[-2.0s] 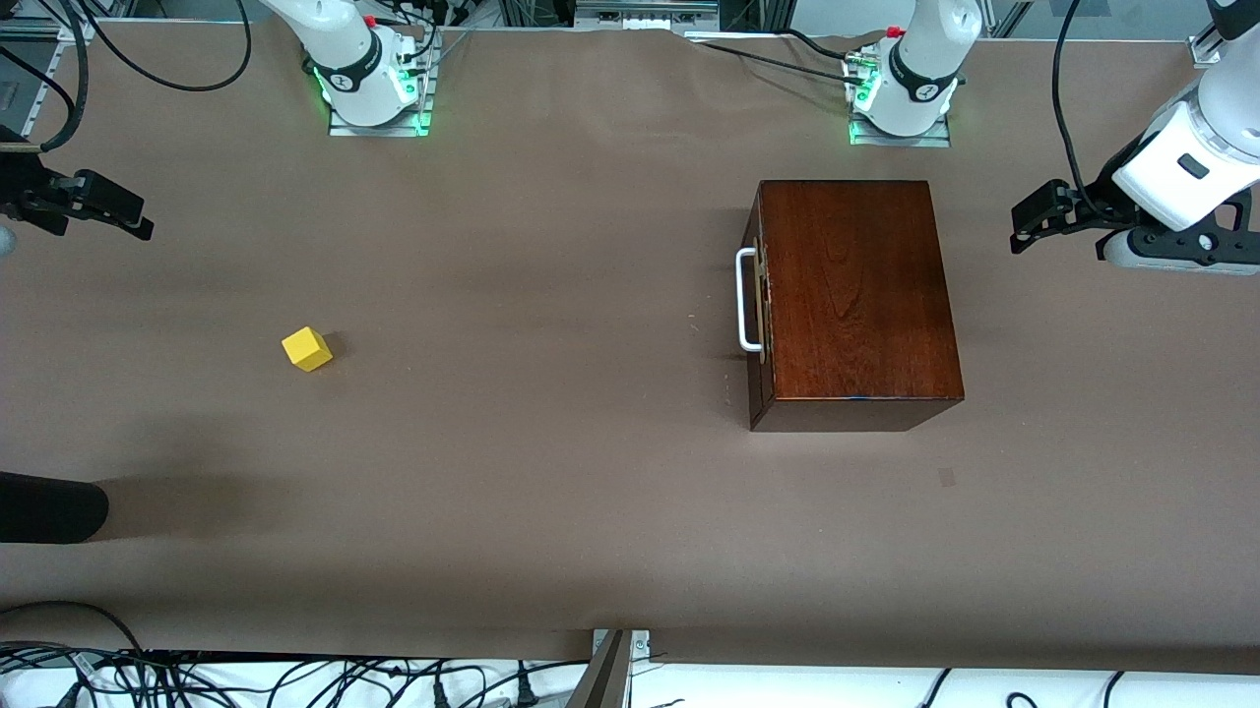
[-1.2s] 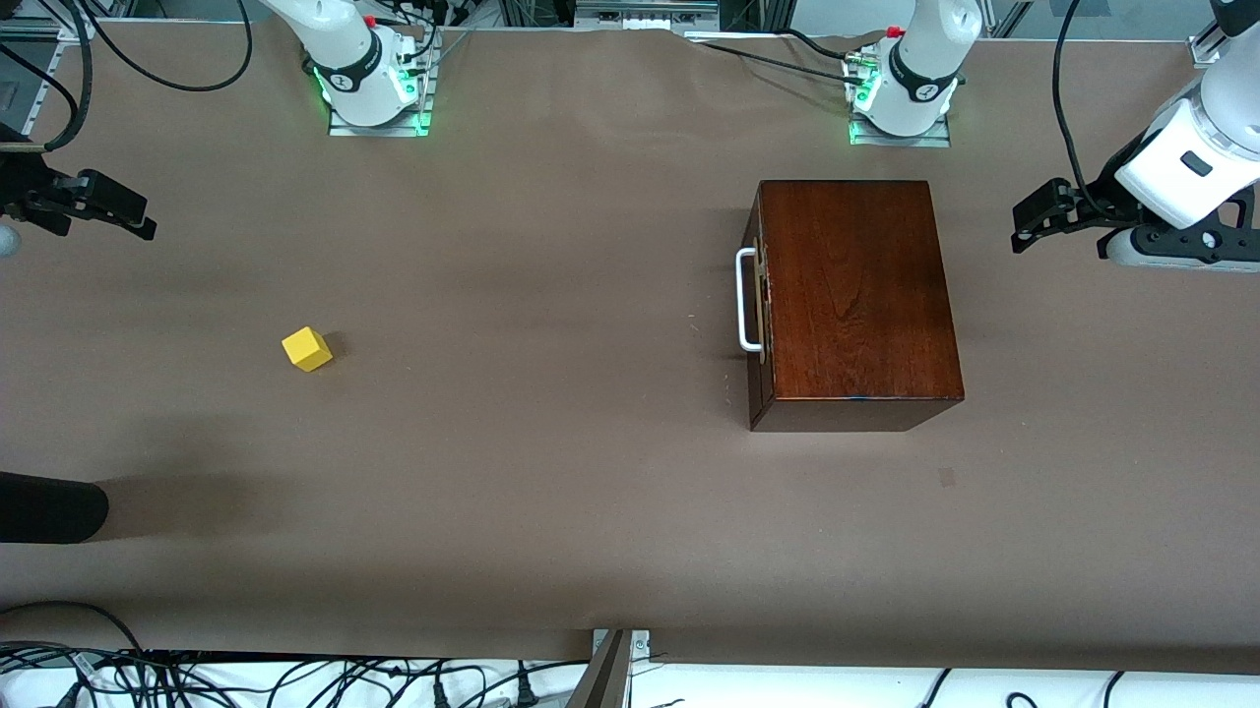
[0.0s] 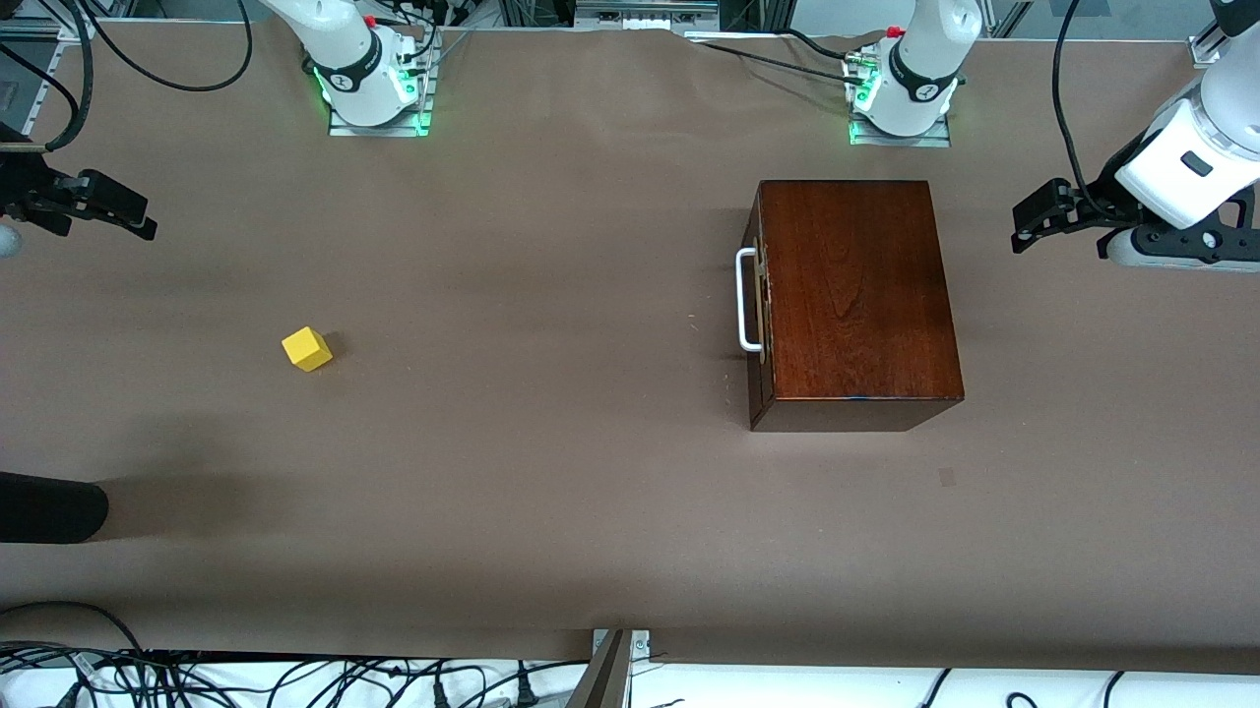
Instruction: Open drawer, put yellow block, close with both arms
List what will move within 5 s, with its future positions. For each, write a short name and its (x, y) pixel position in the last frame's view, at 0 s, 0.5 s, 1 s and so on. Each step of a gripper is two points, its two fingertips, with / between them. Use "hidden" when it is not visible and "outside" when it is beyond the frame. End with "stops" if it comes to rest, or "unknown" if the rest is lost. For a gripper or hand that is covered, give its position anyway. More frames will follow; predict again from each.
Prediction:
robot's left gripper: (1017, 244)/(1097, 249) (1017, 244)/(1097, 249) (1017, 244)/(1097, 249) (1017, 244)/(1097, 249) (1018, 244)/(1097, 249) (1019, 244)/(1098, 249) (1019, 243)/(1098, 249) (1004, 241)/(1084, 248) (914, 234)/(994, 240) (758, 236)/(831, 236) (679, 258)/(743, 255)

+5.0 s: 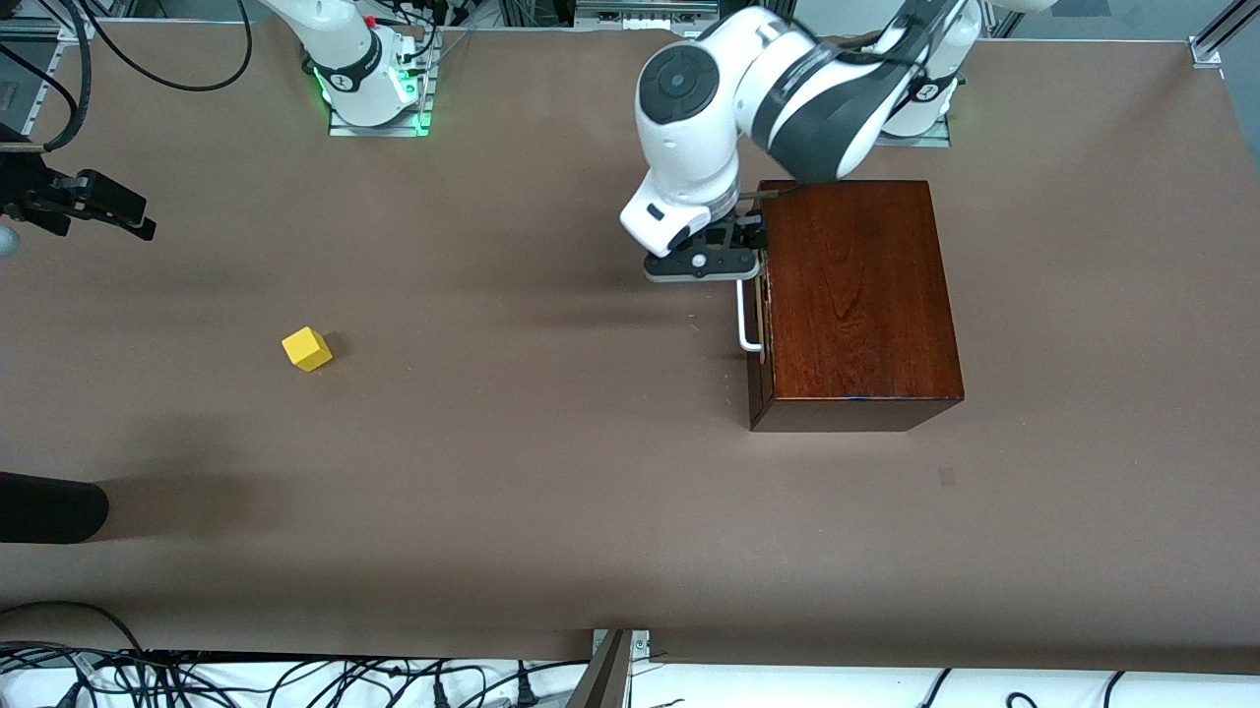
wooden drawer with white handle: (839, 303) (839, 303) (839, 303) (839, 303) (832, 303) (816, 303) (793, 303) (770, 303) (752, 303) (746, 303) (740, 303)
robot's left gripper: (680, 258)/(744, 255) (679, 289)/(737, 287) (692, 292)/(747, 292) (692, 294)/(746, 294) (680, 302)/(733, 296) (659, 300)/(713, 295) (638, 300)/(691, 294) (617, 301)/(670, 295) (598, 302)/(651, 295) (590, 301)/(643, 294) (588, 301)/(641, 294)
robot's right gripper: (70, 228)/(148, 233) (71, 229)/(149, 233) (107, 257)/(180, 262) (168, 298)/(233, 299) (205, 325)/(265, 318) (231, 340)/(287, 323) (250, 350)/(301, 326) (263, 359)/(312, 333) (272, 365)/(319, 339) (281, 365)/(328, 338) (290, 364)/(327, 343)

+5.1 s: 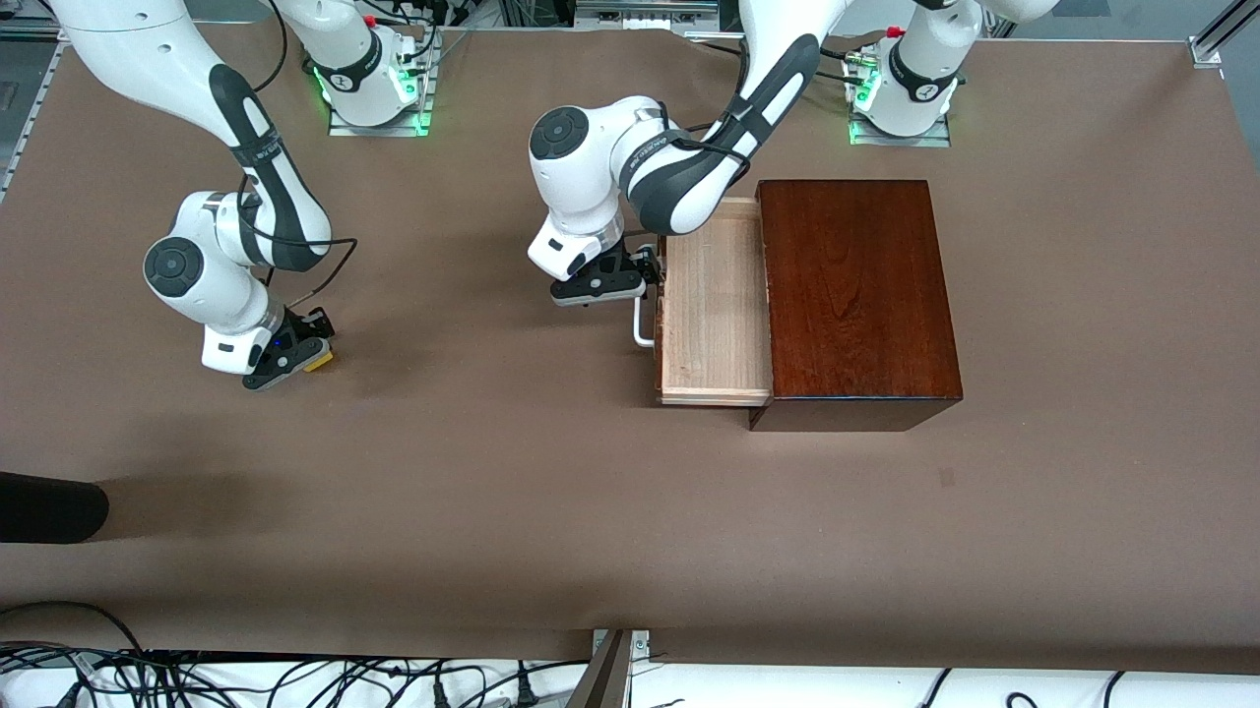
yellow block: (309, 350) (301, 352) (280, 351) (282, 346) (321, 335) (403, 310) (476, 291) (545, 278) (602, 286) (645, 287) (670, 297)
robot's left gripper: (586, 300)/(639, 293) (567, 278)/(622, 271) (581, 253)/(640, 242) (674, 274)/(741, 258) (852, 285)/(928, 278) (987, 260)/(1067, 258) (1001, 259)/(1078, 256) (1024, 264)/(1101, 259) (1033, 270)/(1110, 264) (1045, 273)/(1121, 266) (1048, 278)/(1124, 270)
robot's right gripper: (296, 363)/(323, 347) (290, 364)/(317, 348) (257, 362)/(288, 344) (265, 357)/(295, 335) (303, 353)/(326, 321) (394, 336)/(408, 300) (477, 301)/(482, 264) (545, 300)/(546, 262) (601, 306)/(601, 269) (647, 305)/(649, 270) (684, 315)/(687, 283)

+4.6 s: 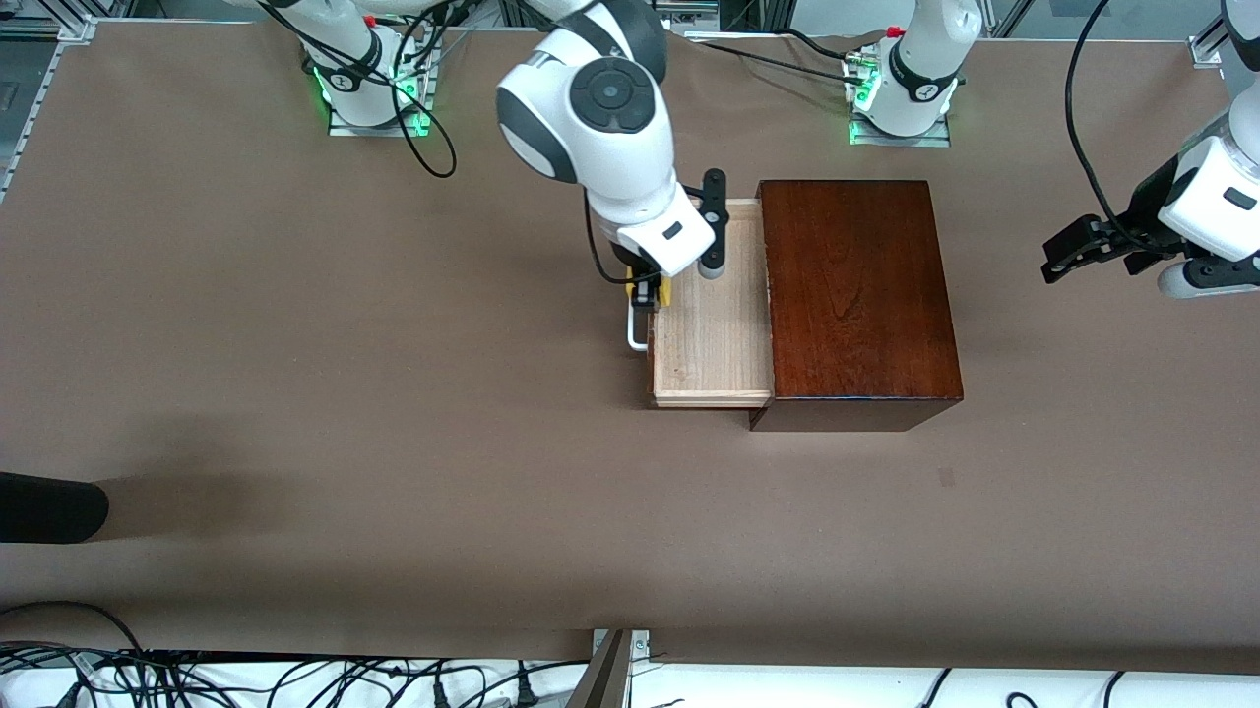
yellow block: (650, 287) (673, 298) (692, 307) stops
robot's left gripper: (1047, 274)/(1124, 266) (1048, 278)/(1124, 270) (1048, 279)/(1124, 270) (1048, 279)/(1124, 270) (1048, 279)/(1124, 270) (1048, 279)/(1124, 270) (1049, 284)/(1125, 275) (1030, 290)/(1106, 283) (987, 267)/(1066, 266) (869, 245)/(946, 237) (724, 242)/(789, 216)
robot's right gripper: (651, 306)/(654, 271) (686, 316)/(689, 284) (696, 326)/(700, 297) (697, 325)/(702, 297) (696, 327)/(702, 297) (692, 330)/(702, 281) (671, 320)/(686, 267) (573, 382)/(605, 328) (498, 402)/(542, 349) (323, 399)/(387, 354) (188, 335)/(262, 310)

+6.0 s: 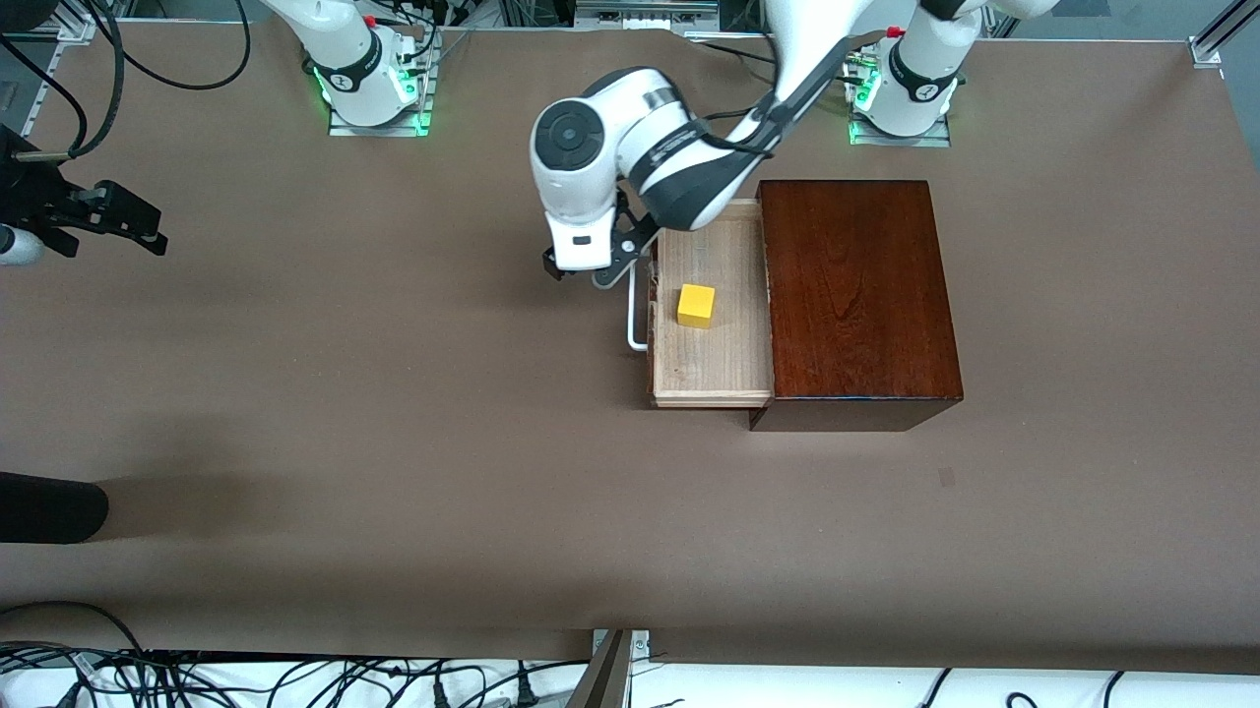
yellow block: (695, 305) (695, 305) (696, 305) (702, 307) (727, 308) (750, 307) hidden hidden hidden hidden hidden
wooden drawer with white handle: (732, 303) (732, 303) (733, 303) (739, 305) (767, 305) (806, 304) (839, 303) stops
robot's left gripper: (568, 266)/(606, 226) (582, 283)/(594, 268) (612, 293)/(612, 293) (626, 300)/(626, 299) (647, 299)/(647, 299) (692, 319)/(692, 318) (727, 335)/(727, 335) (709, 323)/(712, 320) (719, 322)/(753, 287) (831, 282)/(895, 250) (955, 241)/(1029, 231)
robot's right gripper: (79, 250)/(160, 249) (82, 244)/(163, 244) (61, 241)/(143, 244) stops

